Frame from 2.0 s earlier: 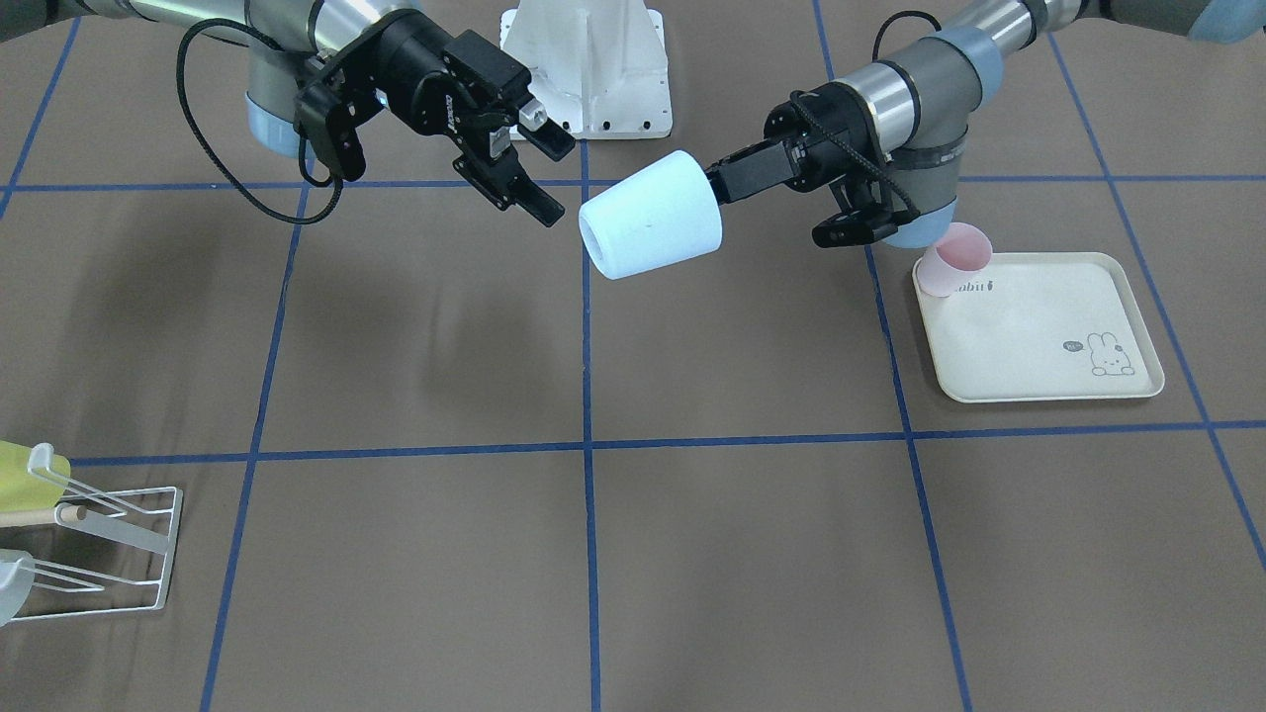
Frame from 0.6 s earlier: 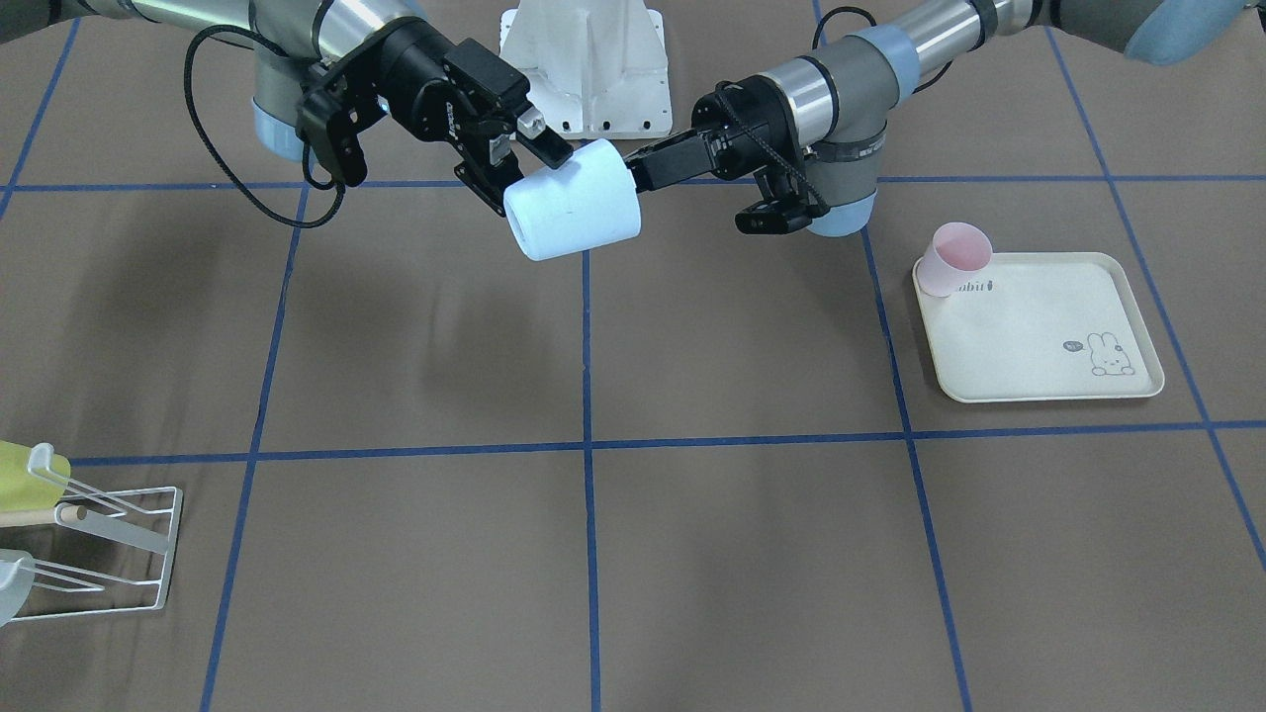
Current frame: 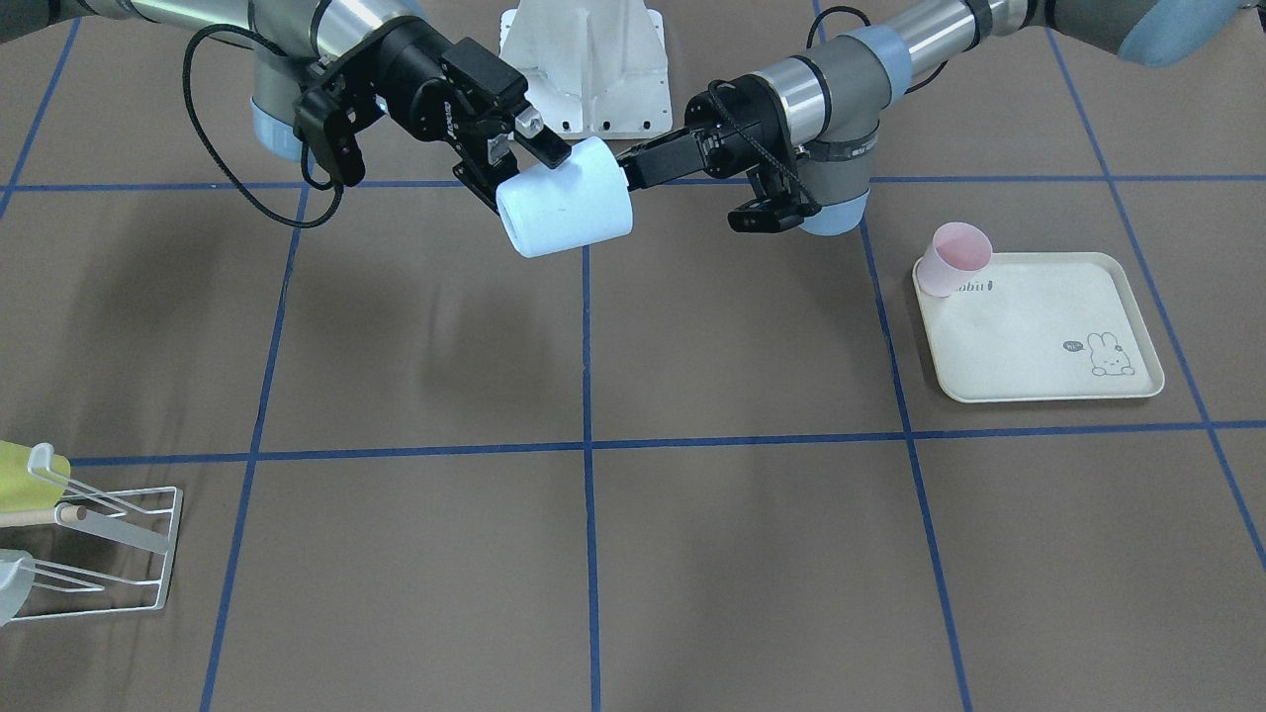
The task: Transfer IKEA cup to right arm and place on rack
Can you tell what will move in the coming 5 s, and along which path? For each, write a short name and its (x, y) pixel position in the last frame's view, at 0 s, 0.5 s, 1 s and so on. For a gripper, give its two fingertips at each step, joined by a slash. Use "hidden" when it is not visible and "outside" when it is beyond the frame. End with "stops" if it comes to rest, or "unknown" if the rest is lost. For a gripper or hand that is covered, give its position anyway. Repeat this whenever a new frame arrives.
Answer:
light blue cup: (566, 198) (565, 197) (563, 197) (560, 199) (501, 254) (434, 315) (368, 375) (225, 443) (129, 465) (73, 458) (17, 452)
robot's left gripper: (571, 184)/(572, 183) (571, 180)/(572, 180) (570, 180)/(571, 180) (567, 183)/(575, 181) (572, 185)/(603, 178) (581, 189)/(611, 167) (626, 243)/(628, 203) (700, 281)/(665, 241) (846, 303)/(802, 266) (931, 306)/(883, 271) (944, 302)/(896, 267)
robot's right gripper: (564, 164)/(555, 225) (559, 169)/(551, 231) (555, 173)/(548, 234) (554, 194)/(551, 237) (541, 199)/(540, 243) (476, 250)/(468, 295) (383, 356)/(349, 386) (249, 447)/(192, 455) (88, 467)/(9, 458) outside outside

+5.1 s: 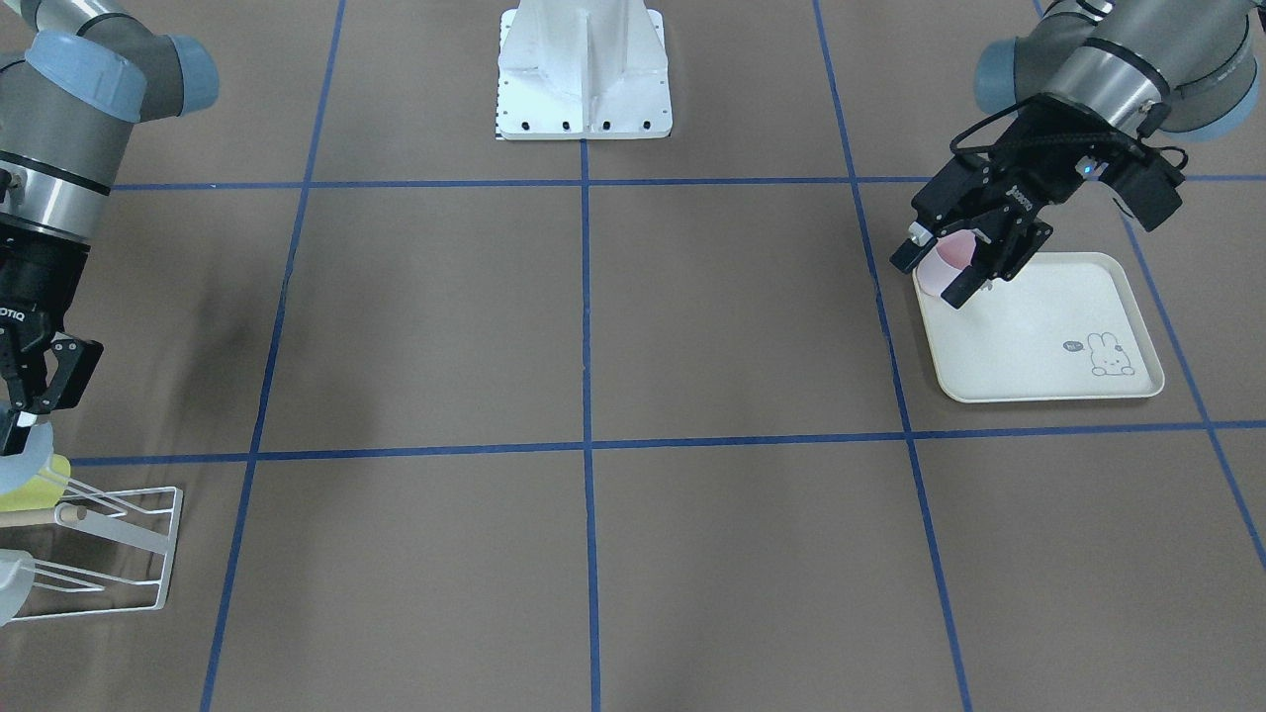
light blue cup: (6, 451) (20, 445) (32, 442) (38, 445) (44, 447) (46, 451) (60, 459) (73, 467) stops
robot's left gripper: (944, 301)/(897, 266) (950, 296)/(903, 261) (951, 295)/(904, 261) (951, 295)/(905, 261) (951, 296)/(904, 261) (951, 295)/(904, 261) (952, 296)/(905, 261) (955, 295)/(908, 261) (1022, 303)/(964, 280) (1064, 288)/(998, 269) (1061, 271)/(994, 256)
robot's right gripper: outside (35, 450)/outside (51, 454)/outside (65, 458)/outside (71, 459)/outside (70, 463)/outside (85, 459)/outside (114, 439)/(11, 421) (167, 381)/(64, 376) (244, 341)/(153, 349) (328, 310)/(253, 325)

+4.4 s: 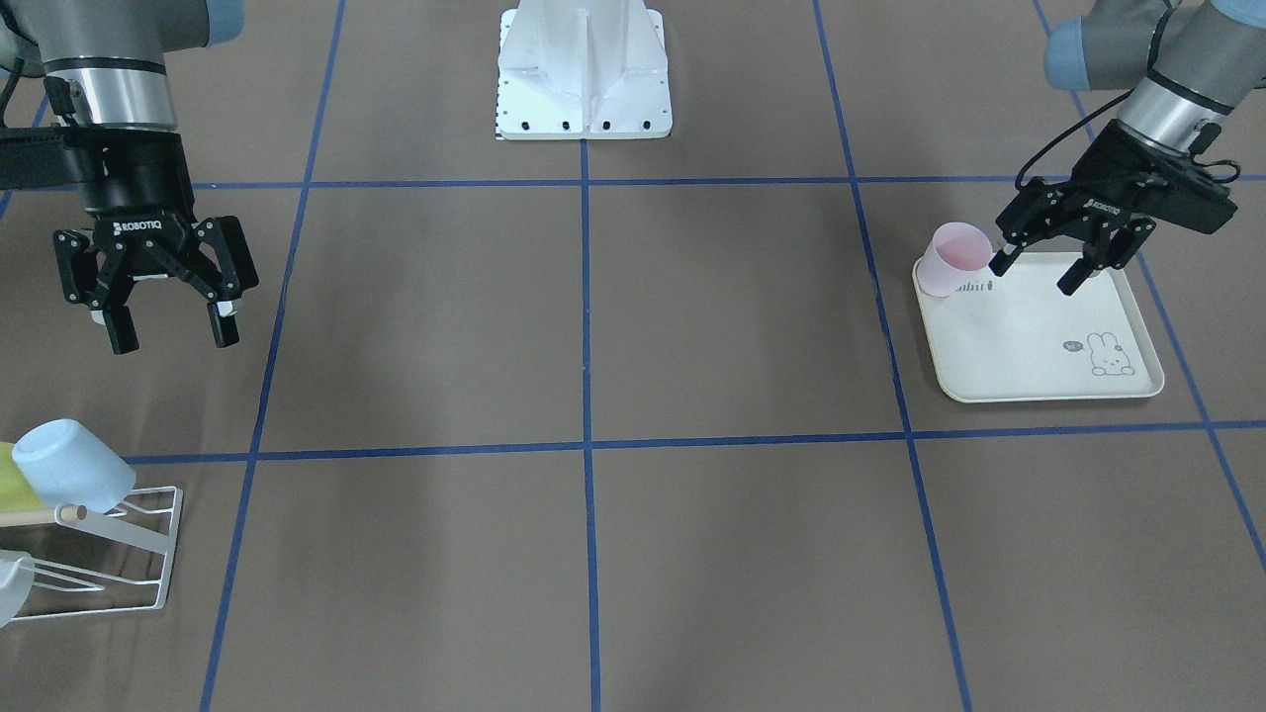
pink cup: (953, 259) (953, 259) (953, 259) (953, 259) (953, 259) (953, 259) (953, 259) (956, 256) (969, 242) (989, 256) (1010, 295)
robot's left gripper: (1058, 292)/(994, 273) (1068, 274)/(1001, 259) (1033, 262)/(968, 248) (1024, 262)/(964, 248) (1014, 262)/(964, 251) (1003, 260)/(959, 251) (986, 260)/(968, 256) (984, 260)/(969, 256) (986, 247)/(984, 247) (1042, 235)/(1040, 235) (1041, 278)/(1039, 278)
robot's right gripper: (225, 347)/(130, 353) (316, 315)/(238, 329) (346, 301)/(273, 319) (351, 301)/(278, 320) (356, 302)/(283, 320) (355, 305)/(283, 322) (355, 305)/(283, 322) (355, 305)/(283, 322) (358, 304)/(285, 321) (365, 297)/(293, 316) (387, 276)/(333, 303)

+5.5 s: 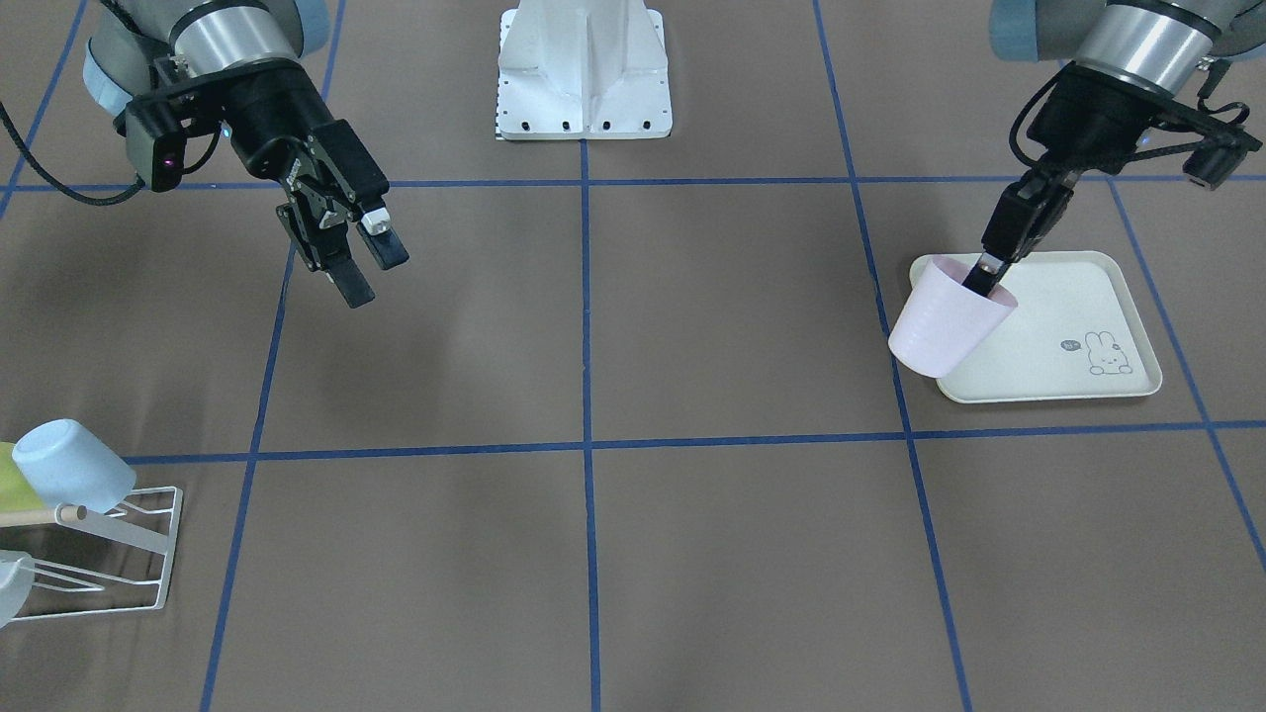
pink cup: (952, 318) (890, 284) (826, 246) (760, 205) (693, 186) (634, 209) (604, 217) (575, 225) (554, 222) (538, 212) (522, 205)
robot's left gripper: (973, 293)/(972, 293) (892, 286)/(892, 286) (841, 221)/(841, 220) (736, 171)/(738, 170) (681, 173)/(683, 173) (631, 209)/(632, 209) (602, 228)/(603, 228) (575, 217)/(576, 217) (553, 206)/(553, 206) (533, 197)/(534, 196) (527, 190)/(528, 190)
robot's right gripper: (398, 269)/(365, 304) (427, 229)/(407, 276) (479, 196)/(467, 252) (512, 163)/(506, 227) (509, 173)/(513, 236) (513, 185)/(514, 246) stops

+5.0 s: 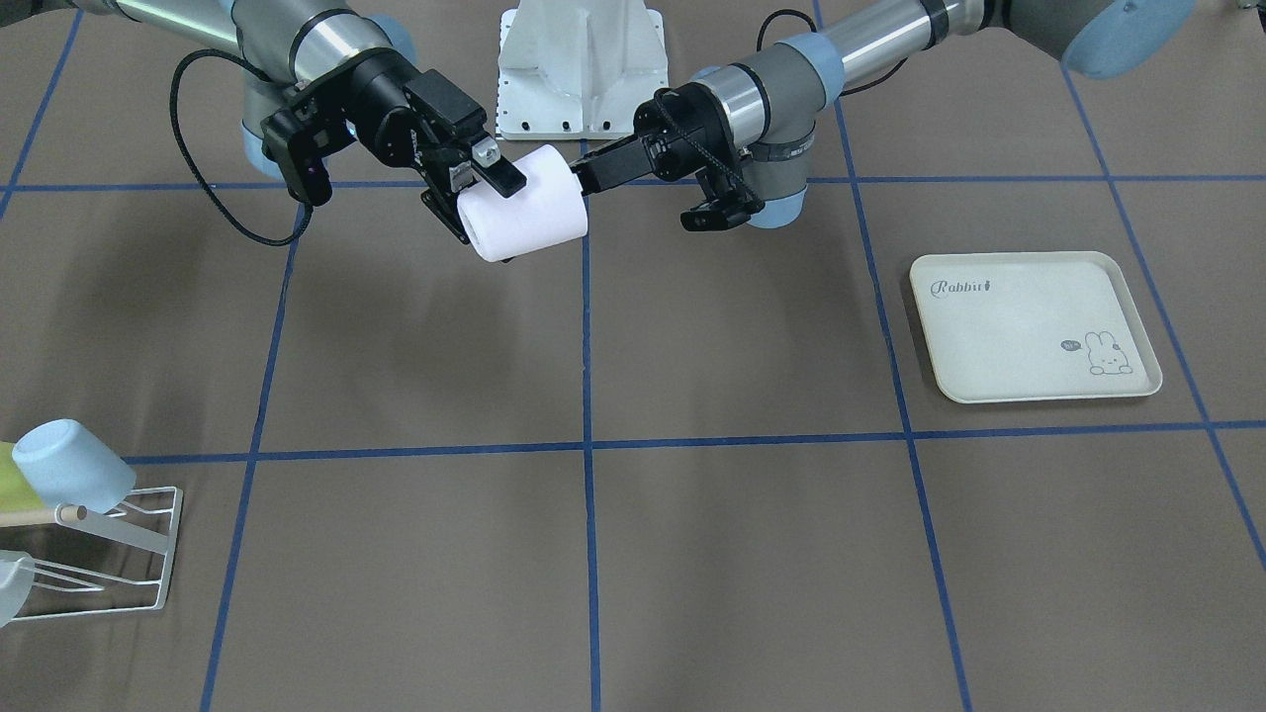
pink cup: (524, 204) (492, 221) (459, 239) (427, 257) (286, 368) (131, 491) (52, 560) (21, 596) (5, 598) (2, 589) (3, 587)
robot's left gripper: (528, 190)/(528, 190) (523, 189)/(533, 185) (525, 182)/(556, 166) (530, 181)/(561, 162) (537, 191)/(558, 147) (545, 220)/(535, 157) (595, 241)/(547, 177) (728, 270)/(672, 215) (781, 277)/(723, 226) stops
robot's right gripper: (518, 193)/(515, 254) (522, 208)/(519, 253) (517, 211)/(515, 256) (425, 251)/(430, 299) (237, 421)/(223, 449) (69, 536)/(25, 535) (9, 599)/outside outside outside stops

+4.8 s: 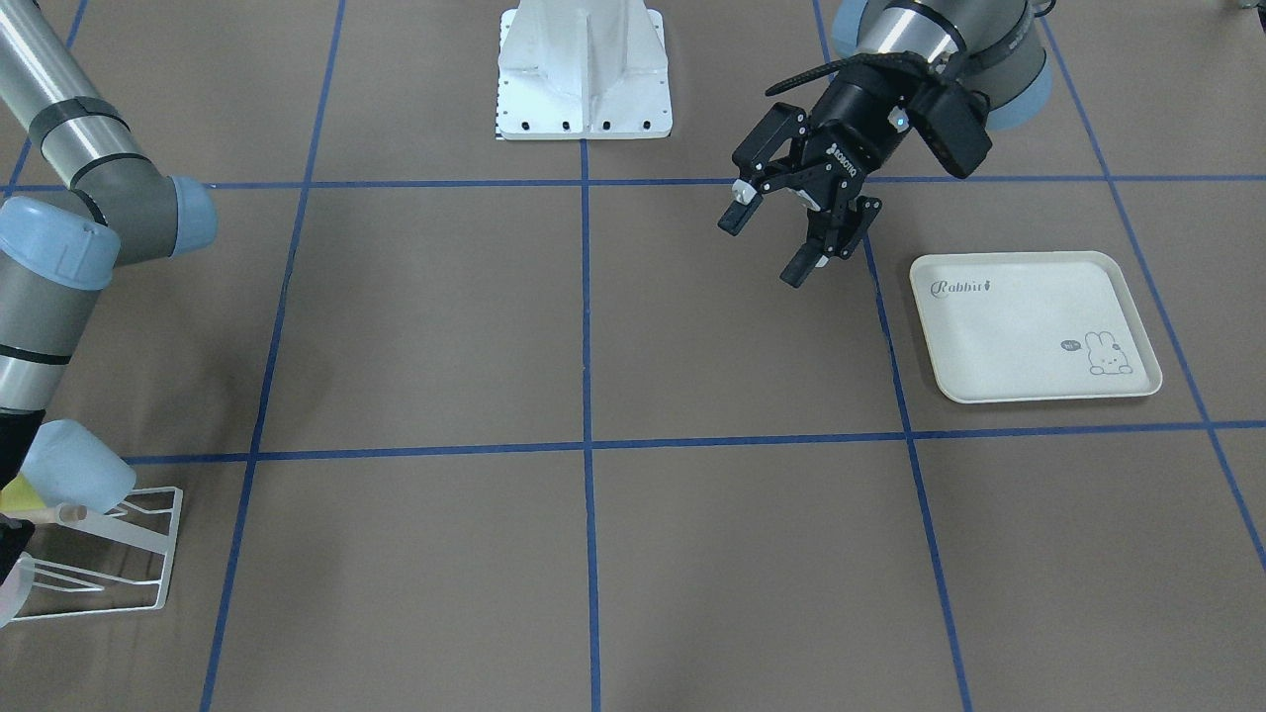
pink cup: (2, 587) (4, 587) (13, 579) (23, 573) (34, 578) (44, 584) (53, 589) stops
robot's left gripper: (783, 277)/(726, 226) (783, 276)/(725, 225) (783, 273)/(726, 221) (783, 273)/(726, 221) (783, 273)/(727, 221) (783, 273)/(726, 221) (804, 271)/(746, 217) (931, 280)/(860, 227) (1111, 306)/(1018, 267) (1249, 330)/(1139, 299) outside/(1217, 294)
robot's right gripper: outside outside outside outside outside (18, 602)/outside outside outside outside outside outside

